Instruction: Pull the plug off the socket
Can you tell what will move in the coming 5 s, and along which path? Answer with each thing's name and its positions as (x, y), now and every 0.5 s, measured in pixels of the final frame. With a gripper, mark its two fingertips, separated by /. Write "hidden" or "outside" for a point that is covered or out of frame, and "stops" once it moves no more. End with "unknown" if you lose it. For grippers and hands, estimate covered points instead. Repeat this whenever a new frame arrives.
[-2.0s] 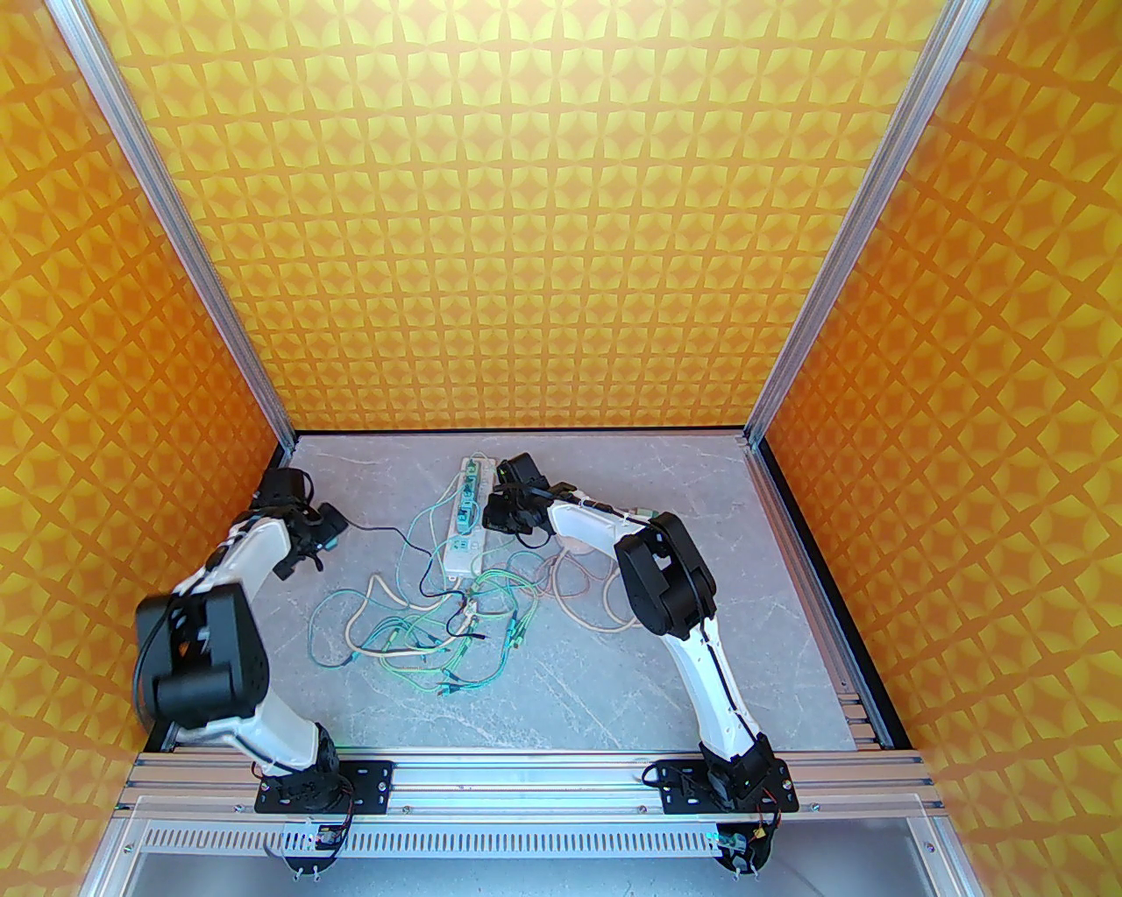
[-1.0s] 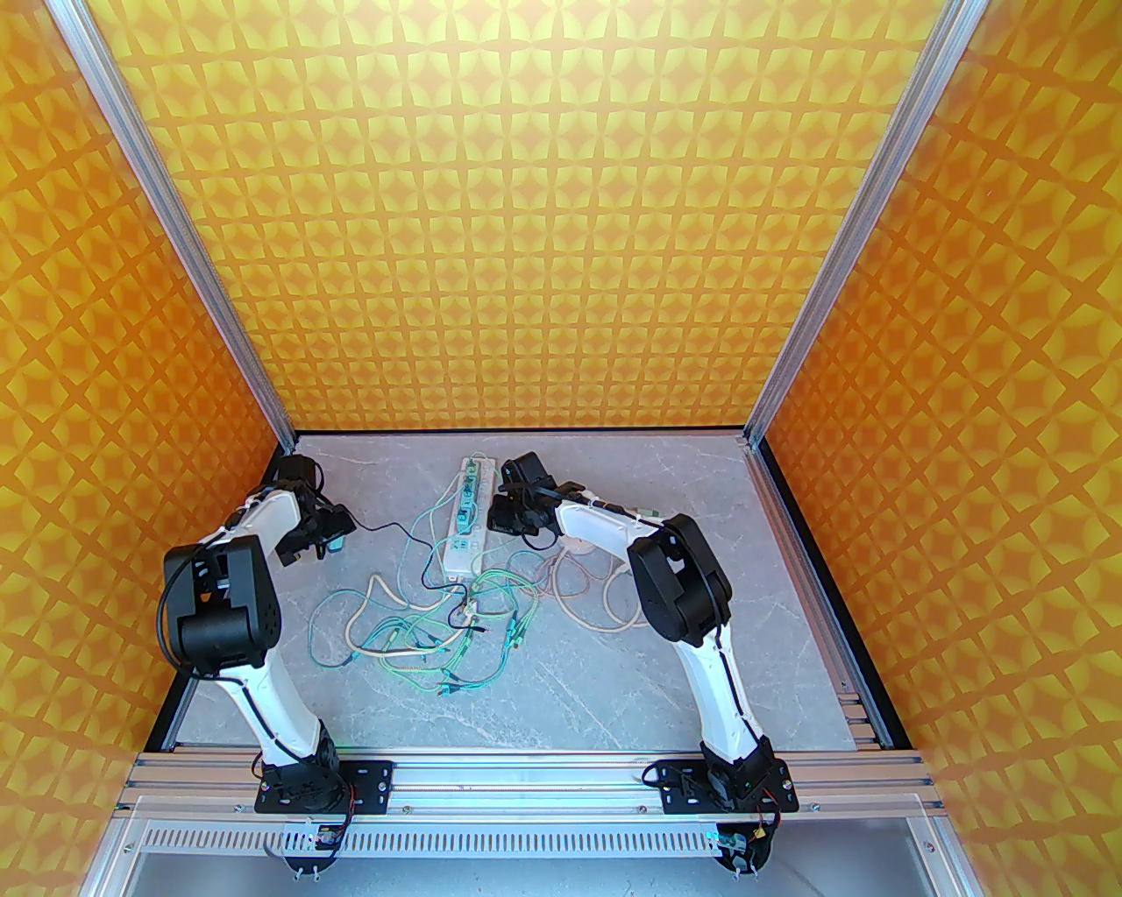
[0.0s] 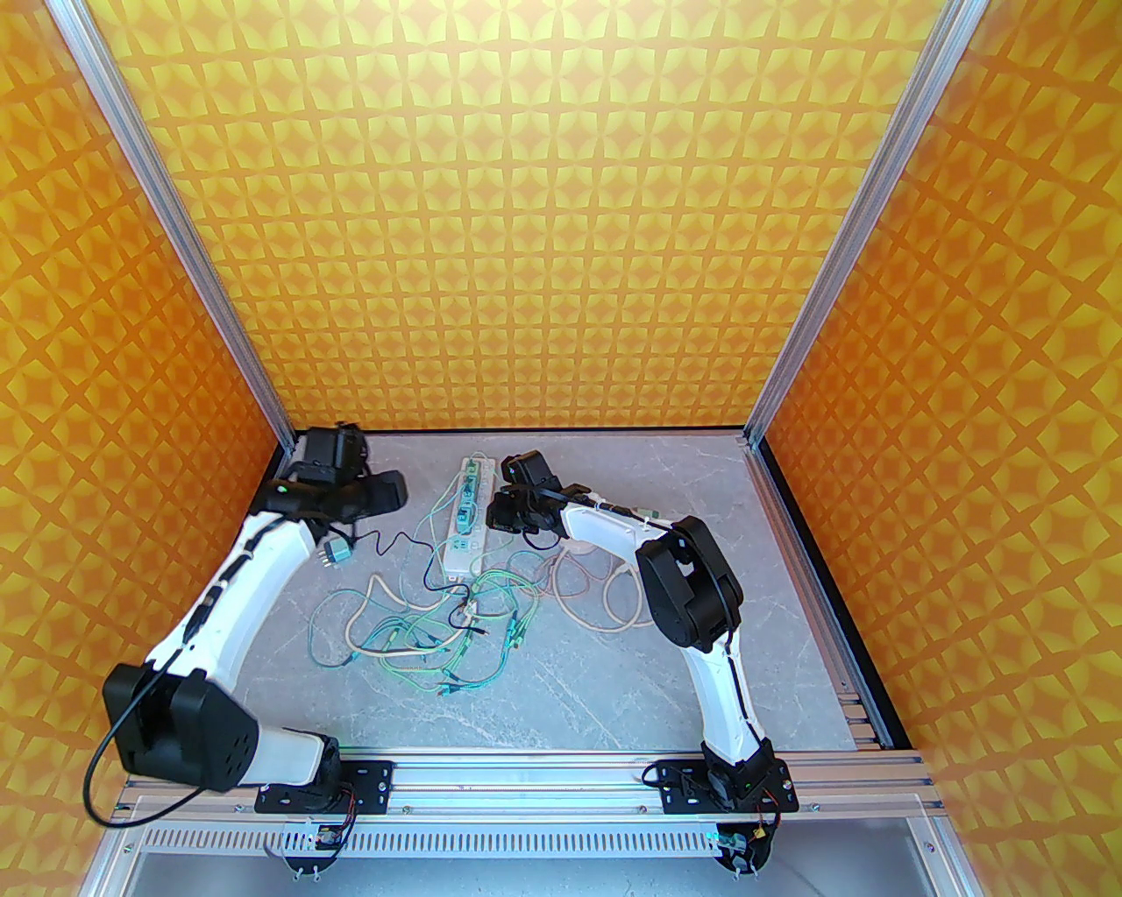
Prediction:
left gripper: (354, 498)/(400, 499) (417, 519)/(451, 522) (430, 522)/(456, 529) (438, 522)/(466, 527) (447, 522)/(477, 526) (449, 522)/(476, 526) (450, 522)/(475, 526) (452, 522)/(473, 526) (452, 520)/(473, 523) (452, 518)/(473, 521) (443, 520)/(464, 523)

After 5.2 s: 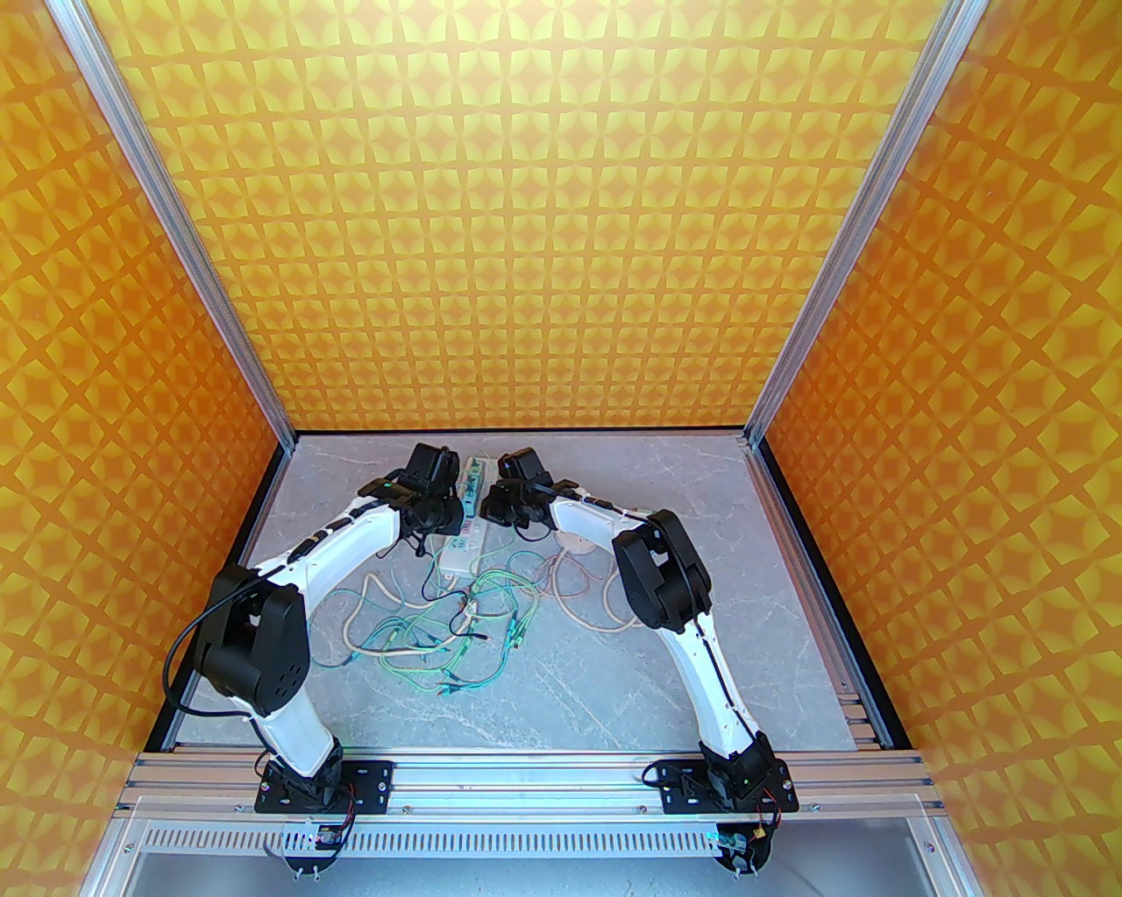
teal charger with green cable: hidden hidden hidden (326, 555) (317, 564) (309, 573) (306, 578) (307, 580) hidden hidden hidden
left gripper: (437, 522)/(458, 526) (405, 534)/(428, 537) (356, 549)/(378, 544) (314, 565)/(335, 551) (307, 572)/(327, 558) (299, 579)/(319, 565) (293, 580)/(320, 560) (287, 577)/(326, 547) (353, 541)/(395, 525) (407, 531)/(449, 526) (445, 527)/(484, 531)
right gripper: (482, 517)/(486, 503) (482, 506)/(485, 492) (477, 491)/(479, 474) (476, 492)/(478, 474) (478, 494)/(479, 476) (480, 497)/(481, 478) (481, 498)/(483, 479) (482, 499)/(484, 480) (485, 499)/(487, 480) (495, 503)/(497, 484) (503, 506)/(505, 489)

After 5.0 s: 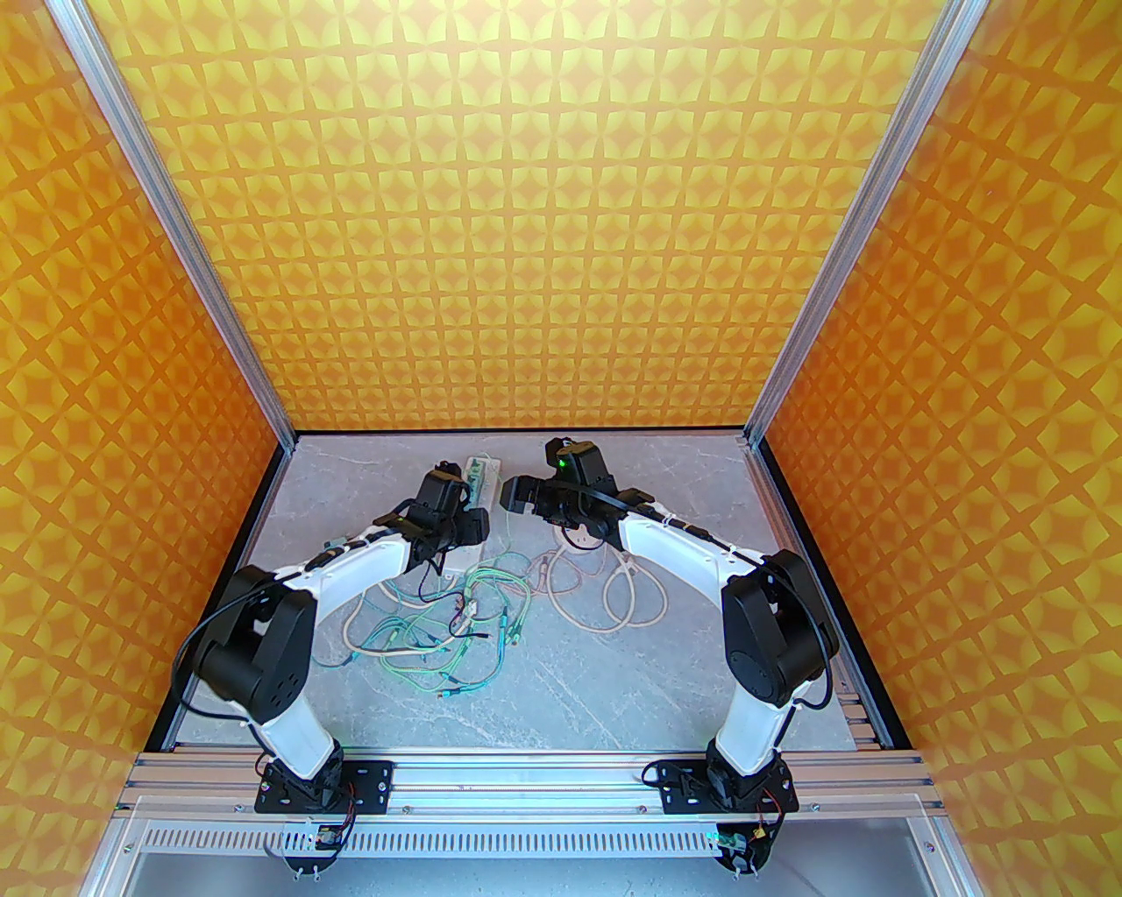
left gripper: (445, 527)/(484, 531) (452, 512)/(482, 517) (458, 508)/(485, 513) (456, 514)/(478, 519) (451, 522)/(472, 527) (451, 522)/(472, 527) (451, 522)/(472, 527) (451, 520)/(472, 526) (454, 522)/(475, 527) (451, 516)/(472, 522) (446, 516)/(467, 522)
right gripper: (503, 506)/(505, 489) (501, 505)/(503, 487) (499, 505)/(501, 487) (495, 507)/(499, 491) (491, 510)/(495, 496) (478, 512)/(482, 498) stops

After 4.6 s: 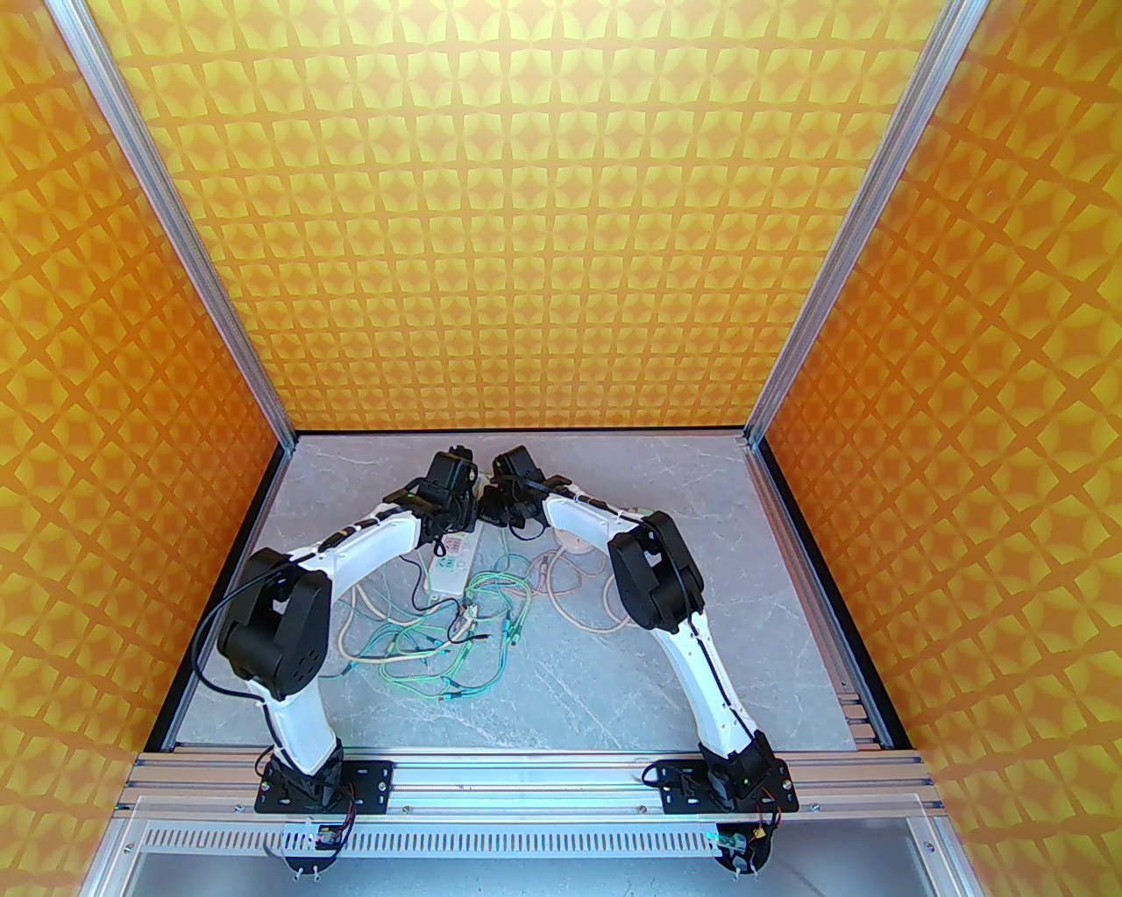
left gripper: (451, 515)/(472, 520) (445, 517)/(466, 522) (431, 515)/(452, 520) (379, 501)/(401, 501) (365, 496)/(387, 490) (356, 494)/(379, 483) (354, 497)/(381, 483) (351, 501)/(382, 482) (344, 501)/(379, 481) (361, 505)/(400, 487) (407, 518)/(448, 511)
right gripper: (477, 515)/(480, 501) (477, 512)/(480, 498) (463, 499)/(465, 482) (472, 501)/(473, 484) (485, 503)/(486, 485) (493, 505)/(495, 486) (495, 506)/(496, 486) (496, 506)/(498, 487) (497, 508)/(499, 489) stops

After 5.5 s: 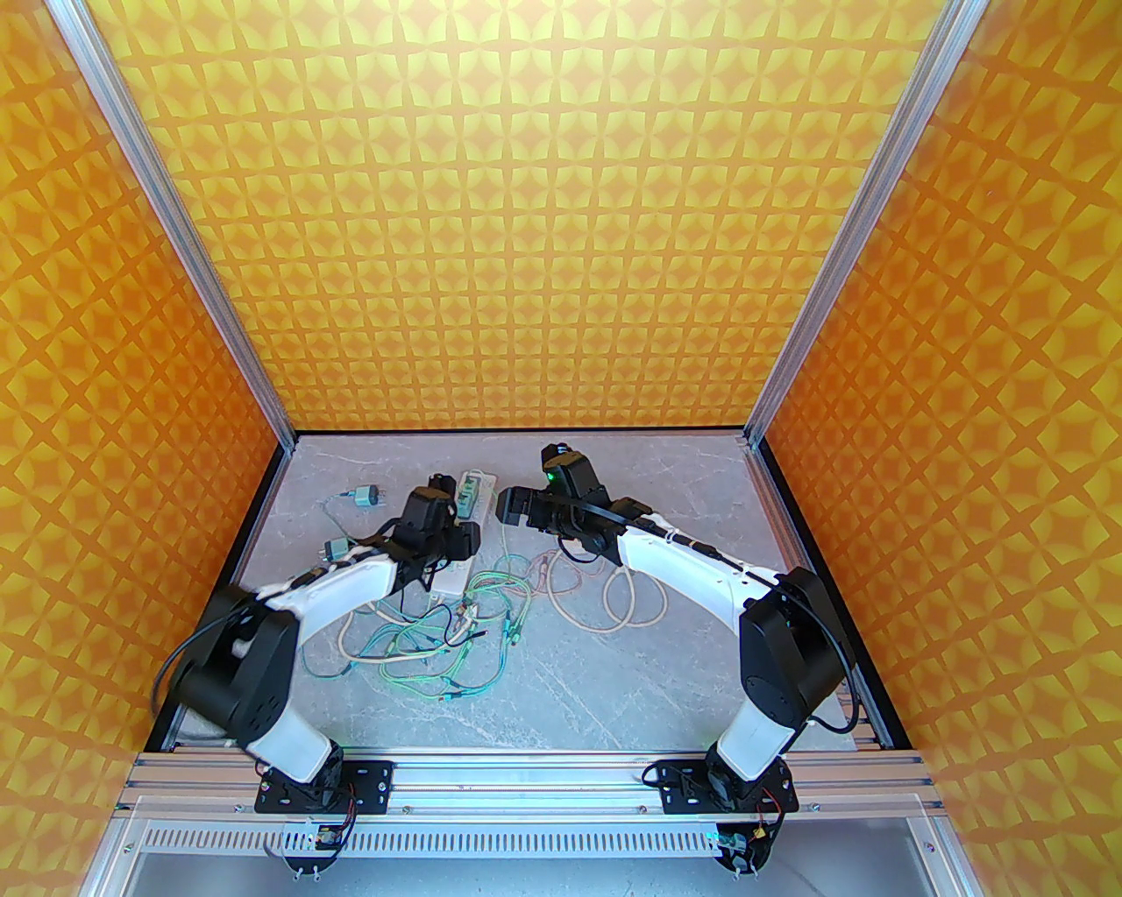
left gripper: (438, 540)/(475, 545) (442, 528)/(475, 533) (446, 517)/(475, 522) (450, 511)/(475, 516) (452, 513)/(476, 518) (454, 515)/(477, 520) stops

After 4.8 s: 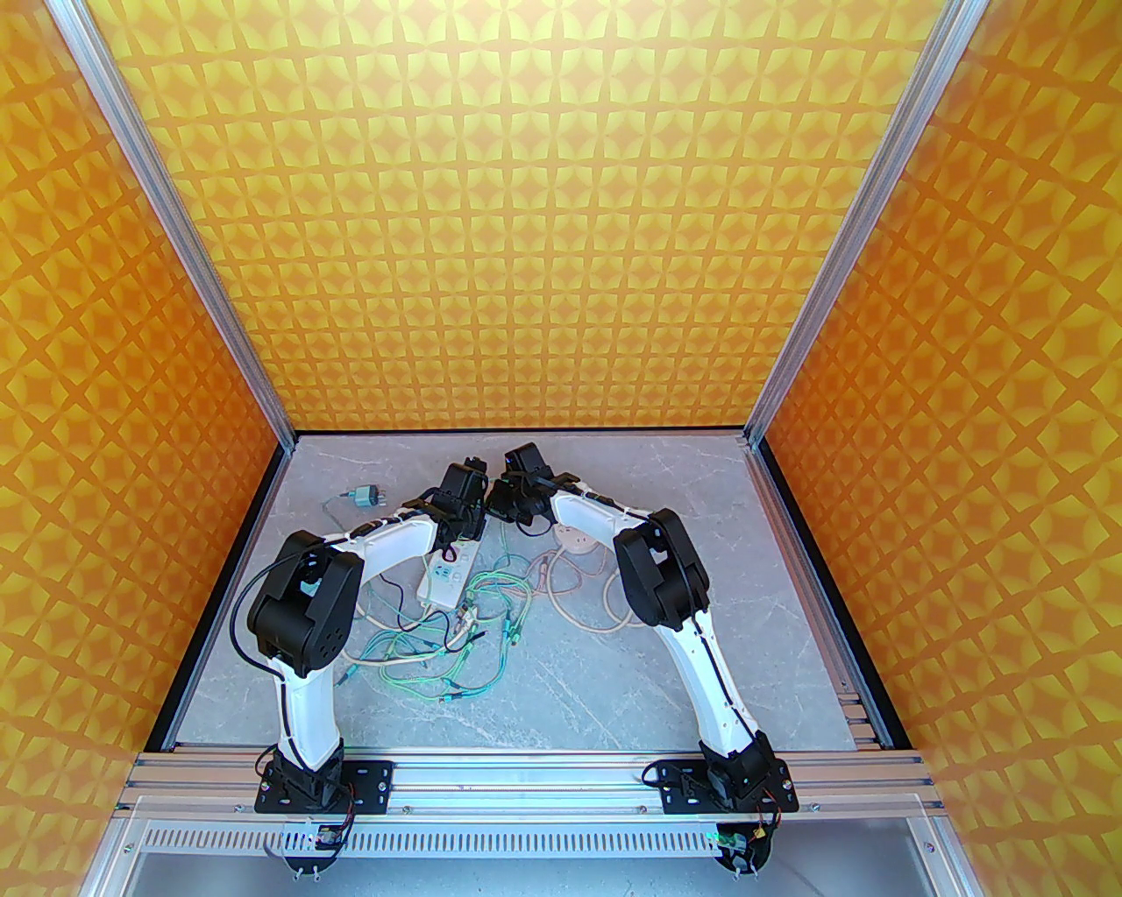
left gripper: (459, 520)/(480, 527) (458, 520)/(479, 527) (454, 521)/(475, 528) (452, 522)/(473, 528) (451, 524)/(472, 529) (447, 520)/(468, 525) (447, 519)/(468, 524) (430, 505)/(451, 508) (391, 496)/(412, 496) (391, 471)/(414, 468) (393, 476)/(415, 471)
right gripper: (487, 512)/(491, 498) (486, 513)/(489, 499) (483, 514)/(487, 500) (480, 515)/(483, 501) (478, 517)/(481, 503) (474, 518)/(478, 504) (473, 519)/(477, 505) (473, 519)/(477, 505) (459, 501)/(461, 484) (466, 510)/(468, 491) (482, 513)/(484, 494)

